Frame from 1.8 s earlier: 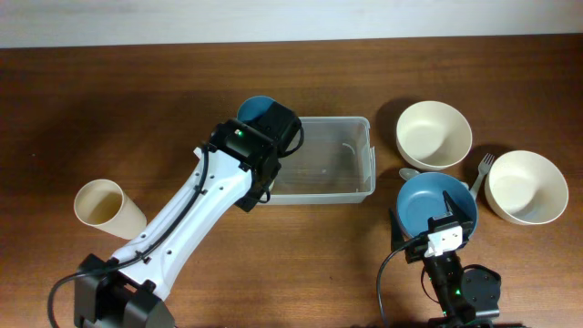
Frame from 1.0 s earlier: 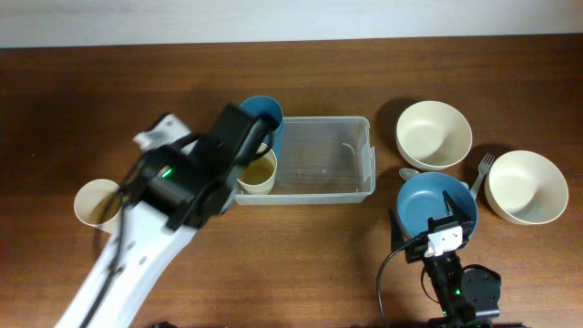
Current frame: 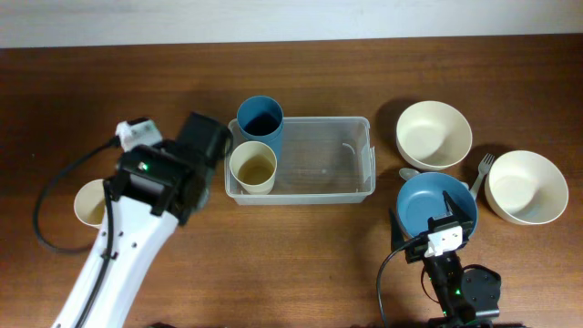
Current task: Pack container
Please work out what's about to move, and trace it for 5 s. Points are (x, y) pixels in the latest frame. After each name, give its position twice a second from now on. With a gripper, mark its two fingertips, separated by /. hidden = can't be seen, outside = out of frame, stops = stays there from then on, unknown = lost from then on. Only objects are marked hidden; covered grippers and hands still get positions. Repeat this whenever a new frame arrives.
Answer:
cream cup: (109, 209) (109, 209) (109, 209) (111, 209) (127, 191) (143, 174) (162, 159) (190, 150) (219, 141) (234, 142) (237, 149)
robot's left gripper: (118, 191)/(160, 174) (100, 203)/(140, 184) (64, 230)/(93, 200) (78, 241)/(104, 211) (88, 233)/(104, 214) (103, 214)/(103, 214) (124, 166)/(124, 166) (156, 172)/(156, 172) (191, 136)/(191, 136) (209, 136)/(209, 136) (216, 148)/(216, 148)

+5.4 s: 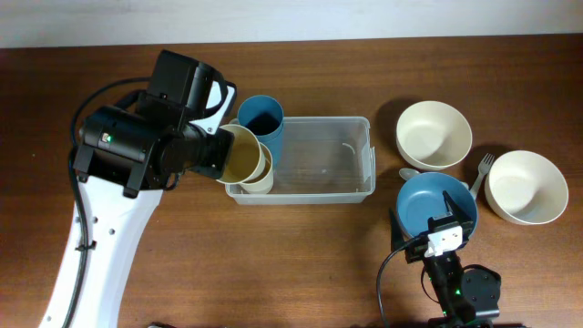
cream cup: (240, 155) (245, 161) stops
robot's left gripper: (215, 146)/(215, 146) (211, 143)/(221, 146) (214, 135)/(226, 140) (110, 117)/(169, 108) (21, 156)/(65, 119) (24, 160)/(65, 122) stops
robot's right gripper: (391, 208)/(439, 194) (391, 208)/(439, 194) (391, 208)/(439, 194) (391, 208)/(439, 194) (391, 208)/(439, 194) (391, 208)/(439, 194) (389, 206)/(436, 187) (408, 156)/(456, 138) (418, 156)/(464, 170) (430, 174)/(468, 197) (446, 213)/(479, 242)

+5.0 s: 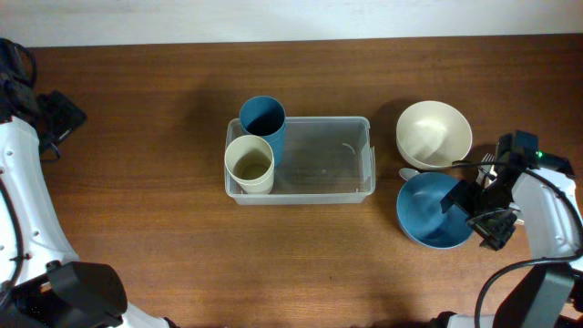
blue bowl: (436, 210) (436, 210) (430, 204) (423, 206) (414, 200) (414, 200) (414, 200) (415, 201) (412, 204) (414, 199) (421, 184)
robot's right gripper: (446, 213)/(479, 242) (439, 225)/(463, 249) (450, 234)/(450, 234) (444, 236)/(444, 236) (459, 202)/(459, 202) (454, 209)/(456, 211) (441, 220)/(448, 224) (435, 227)/(441, 231) (438, 226)/(438, 226) (442, 222)/(442, 222) (448, 213)/(448, 213)

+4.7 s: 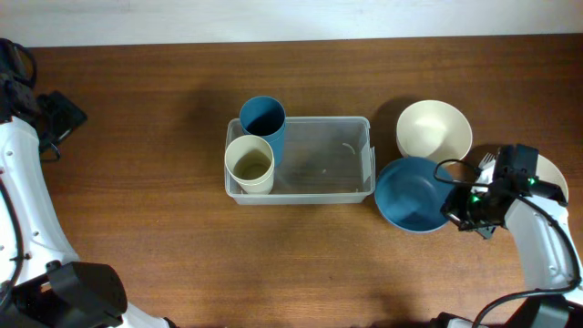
blue bowl: (415, 194) (424, 177) (418, 151) (359, 146) (329, 152) (320, 157) stops
robot's right gripper: (446, 214)/(446, 214) (459, 197)/(459, 197) (448, 166)/(448, 166) (385, 150)/(385, 150) (356, 155)/(356, 155) (347, 158)/(354, 159) (344, 155)/(353, 157) (387, 108)/(403, 111) (459, 109)/(484, 121) (457, 136)/(484, 150) (450, 148)/(472, 159)

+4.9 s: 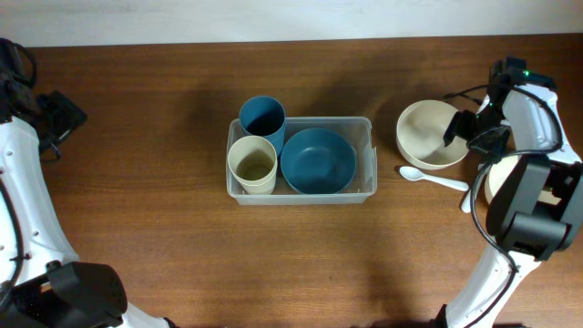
cream bowl: (434, 135) (434, 135) (434, 135) (429, 137) (447, 125) (453, 99) (388, 117) (343, 134) (329, 147) (321, 153) (319, 159)
robot's right gripper: (447, 145)/(477, 160) (451, 145)/(472, 156) (449, 160)/(454, 163) (447, 159)/(447, 159) (479, 152)/(479, 152) (468, 117)/(468, 117) (397, 123)/(397, 123) (363, 145)/(363, 145) (356, 148)/(356, 148) (351, 156)/(351, 156) (338, 156)/(362, 153)

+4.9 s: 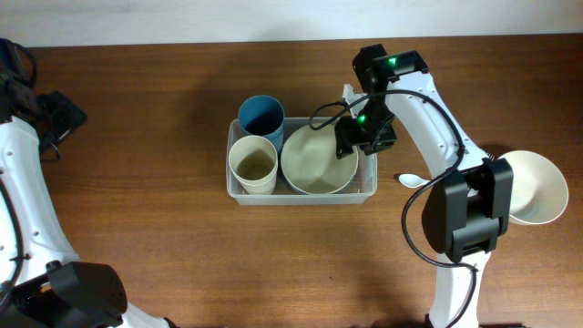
cream bowl: (526, 188) (526, 188) (526, 188) (526, 188) (526, 188) (526, 188) (526, 188) (526, 188) (525, 188) (519, 188) (499, 183)
white plastic spoon: (433, 183) (433, 183) (433, 183) (433, 183) (433, 183) (433, 183) (433, 183) (433, 183) (433, 183) (433, 183) (415, 181)
white plastic fork: hidden hidden hidden (477, 182) (477, 182) (477, 182) (477, 182) (477, 182) (477, 182) (476, 182) (454, 182)
robot's right gripper: (338, 156)/(362, 153) (340, 155)/(364, 153) (402, 107)/(432, 114) (535, 135)/(567, 159) (541, 212)/(557, 244) (530, 217)/(541, 248) (522, 197)/(535, 225) (514, 206)/(526, 232) (508, 212)/(518, 236) (511, 218)/(515, 227) (507, 215)/(507, 217)

